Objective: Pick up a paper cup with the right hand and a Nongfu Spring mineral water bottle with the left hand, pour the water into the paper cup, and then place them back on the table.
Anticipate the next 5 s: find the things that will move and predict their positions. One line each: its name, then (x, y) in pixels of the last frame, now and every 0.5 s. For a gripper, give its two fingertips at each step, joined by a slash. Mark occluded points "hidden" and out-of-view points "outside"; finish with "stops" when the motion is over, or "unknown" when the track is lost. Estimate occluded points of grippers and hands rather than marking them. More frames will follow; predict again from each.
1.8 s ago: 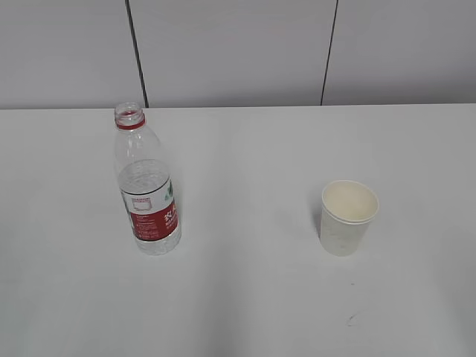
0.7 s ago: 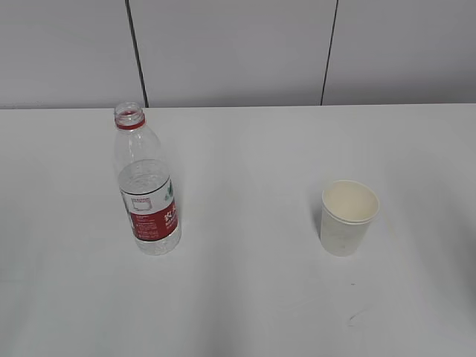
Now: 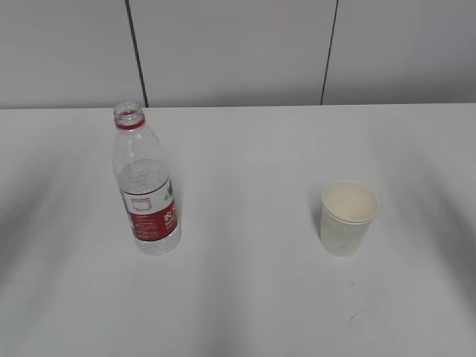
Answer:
white paper cup: (347, 217) (347, 217) (347, 217) (347, 217) (347, 217) (347, 217) (346, 216) (344, 213) (338, 209) (332, 208) (332, 208)
robot's left gripper: outside (14, 133)/(33, 136) (48, 156)/(65, 163) (50, 161)/(67, 168) (50, 162)/(67, 170) (50, 163)/(67, 171) (50, 163)/(67, 171) (50, 163)/(67, 171) (50, 163)/(67, 171) (50, 163)/(67, 171) (57, 169)/(74, 177)
robot's right gripper: outside outside (433, 154)/(475, 143) (410, 208)/(445, 201) (396, 236)/(429, 229) (389, 249)/(427, 241) (362, 242)/(399, 231) (340, 236)/(373, 223) (316, 222)/(346, 208) (312, 215)/(341, 201) (314, 214)/(339, 202)

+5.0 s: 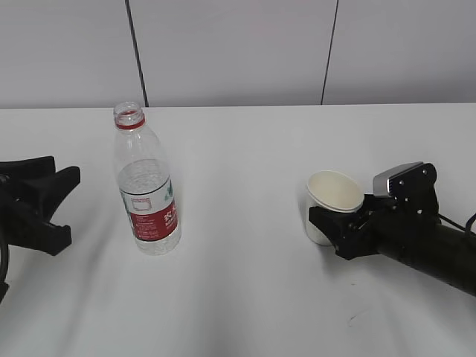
clear water bottle with red label: (147, 186) (147, 186) (147, 186) (147, 186) (147, 184) (147, 181) (146, 173) (147, 161) (155, 150) (150, 144) (145, 138)
white paper cup: (332, 208) (332, 208) (332, 208) (332, 208) (332, 208) (332, 208) (318, 220) (292, 235) (263, 233) (248, 223) (233, 213)
robot's left gripper: (55, 166)/(72, 174) (54, 174)/(88, 190) (88, 201)/(120, 217) (123, 213)/(152, 229) (150, 175)/(178, 189) (158, 179)/(176, 189) (154, 175)/(172, 184) (158, 156)/(177, 168) (164, 144)/(181, 162) (163, 133)/(176, 154) (152, 124)/(163, 147)
robot's right gripper: (314, 214)/(339, 202) (314, 214)/(339, 202) (314, 214)/(339, 201) (315, 214)/(340, 201) (315, 214)/(340, 201) (317, 212)/(342, 200) (297, 231)/(317, 212) (277, 249)/(294, 226) (251, 241)/(267, 217) (217, 227)/(232, 202) (218, 223)/(234, 199)

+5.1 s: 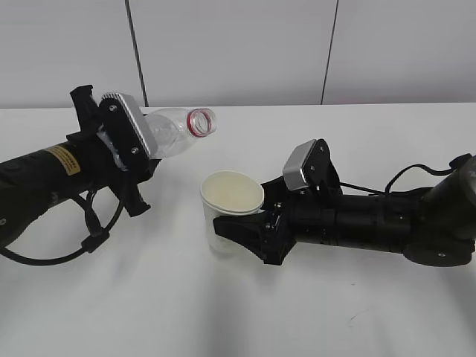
clear water bottle with red label: (144, 137) (142, 129) (141, 124) (142, 122) (142, 122) (143, 122) stops
robot's left gripper: (152, 123)/(163, 146) (151, 112)/(159, 136) (148, 102)/(155, 127) (148, 98)/(155, 123) (149, 98)/(154, 122) (149, 98)/(154, 122) (147, 91)/(153, 116) stops

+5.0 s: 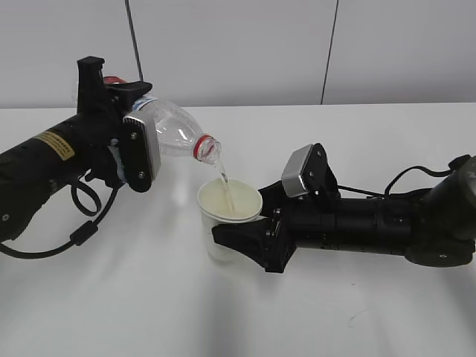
clear water bottle with red label: (142, 118) (142, 117) (143, 115) (142, 114) (141, 114) (139, 112) (132, 106) (125, 98) (124, 100) (127, 111) (129, 114)
white paper cup: (228, 219) (228, 220) (228, 220) (229, 219) (229, 217) (230, 214) (234, 204) (242, 188) (266, 168) (300, 151) (323, 144)
robot's left gripper: (148, 90)/(152, 114) (148, 89)/(152, 113) (148, 88)/(152, 112) (148, 87)/(152, 111) (146, 86)/(151, 110) (144, 86)/(152, 110) (136, 86)/(152, 108) (128, 92)/(150, 101) (129, 99)/(151, 106) (134, 116)/(155, 122) (134, 113)/(155, 120)
robot's right gripper: (217, 231)/(233, 206) (217, 231)/(232, 206) (217, 232)/(232, 206) (217, 232)/(232, 207) (218, 232)/(232, 207) (219, 225)/(235, 201) (222, 213)/(239, 192) (228, 198)/(248, 180) (249, 174)/(274, 162) (286, 153)/(315, 146) (310, 145)/(341, 141)

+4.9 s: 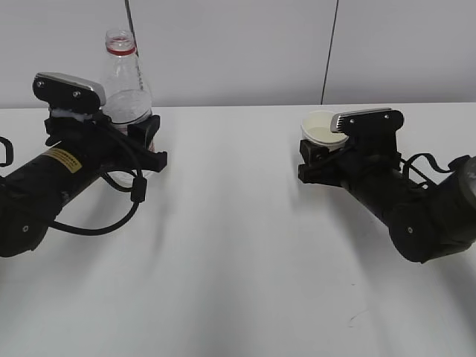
clear water bottle with red label: (129, 114) (130, 113) (130, 113) (130, 113) (130, 113) (130, 113) (129, 113) (125, 112) (125, 116) (130, 124) (132, 127)
white paper cup: (323, 144) (326, 143) (327, 148) (326, 155) stops
robot's left gripper: (134, 113)/(155, 120) (135, 112)/(156, 119) (135, 112)/(156, 119) (135, 112)/(156, 119) (135, 112)/(156, 119) (135, 112)/(156, 119) (135, 112)/(156, 119) (125, 112)/(146, 117) (134, 115)/(154, 118) (136, 127)/(156, 129) (131, 134)/(165, 137)
robot's right gripper: (306, 147)/(337, 142) (314, 143)/(346, 139) (309, 153)/(340, 149) (309, 157)/(339, 154) (308, 157)/(340, 154) (307, 160)/(341, 157) (312, 165)/(347, 162) (330, 179)/(366, 176) (344, 189)/(382, 185) (346, 195)/(385, 191) (346, 195)/(385, 191)

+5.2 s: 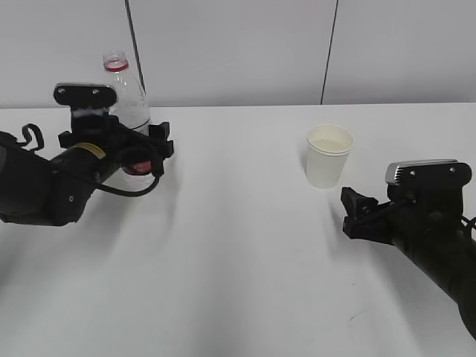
robot's left gripper: (127, 125)/(163, 127) (116, 123)/(153, 126) (112, 144)/(149, 149) (89, 185)/(127, 192) (47, 202)/(89, 214) (8, 220)/(53, 235) outside/(39, 245) outside outside outside outside
robot's right gripper: (346, 195)/(385, 191) (351, 195)/(390, 191) (365, 195)/(407, 191) (371, 192)/(412, 187) (372, 218)/(415, 215) (375, 212)/(422, 209) (419, 229)/(473, 221) (424, 233)/outside (462, 247)/outside outside outside

